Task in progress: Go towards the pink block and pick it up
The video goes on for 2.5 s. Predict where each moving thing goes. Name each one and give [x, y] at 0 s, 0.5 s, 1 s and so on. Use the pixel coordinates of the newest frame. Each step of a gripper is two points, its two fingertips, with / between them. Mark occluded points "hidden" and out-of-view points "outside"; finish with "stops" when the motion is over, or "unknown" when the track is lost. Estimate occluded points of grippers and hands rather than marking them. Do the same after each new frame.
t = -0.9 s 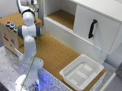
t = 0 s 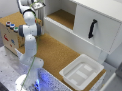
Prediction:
gripper: [35, 13]/[29, 15] [36, 14]/[31, 17] [37, 16]/[32, 18] [38, 17]/[33, 19] [37, 17]/[33, 19] [37, 17]/[35, 18]

